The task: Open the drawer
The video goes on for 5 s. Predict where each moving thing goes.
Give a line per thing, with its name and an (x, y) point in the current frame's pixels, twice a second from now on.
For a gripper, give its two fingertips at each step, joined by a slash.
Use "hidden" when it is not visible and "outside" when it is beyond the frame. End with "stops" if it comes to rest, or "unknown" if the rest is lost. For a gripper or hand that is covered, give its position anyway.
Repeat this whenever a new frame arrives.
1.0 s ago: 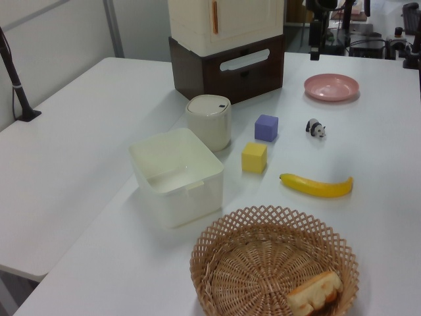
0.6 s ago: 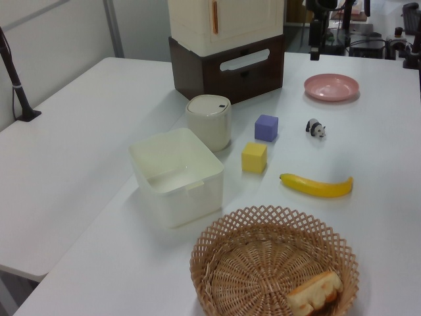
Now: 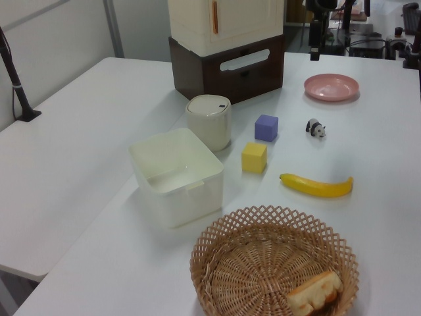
black robot gripper: (314, 61)/(314, 51) (315, 61)/(314, 51) (321, 63)/(313, 52) (312, 65)/(300, 53) (291, 67)/(278, 51) (282, 69)/(268, 50) (274, 75)/(260, 55) (267, 72)/(254, 51) (263, 71)/(251, 53) (258, 69)/(247, 56) (254, 68)/(247, 59)

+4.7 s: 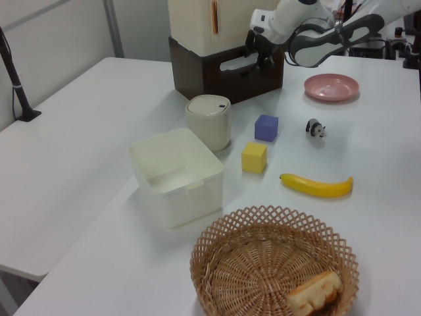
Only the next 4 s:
brown drawer with white handle: (243, 61) (243, 61) (245, 62) (249, 66) (253, 68) stops
black robot gripper: (256, 69)/(245, 57) (253, 67)/(248, 60) (255, 68)/(250, 62) (262, 73)/(258, 67) (270, 79)/(266, 72) (275, 83)/(267, 71) (281, 86)/(266, 68) (286, 81)/(279, 63) (300, 70)/(298, 56)

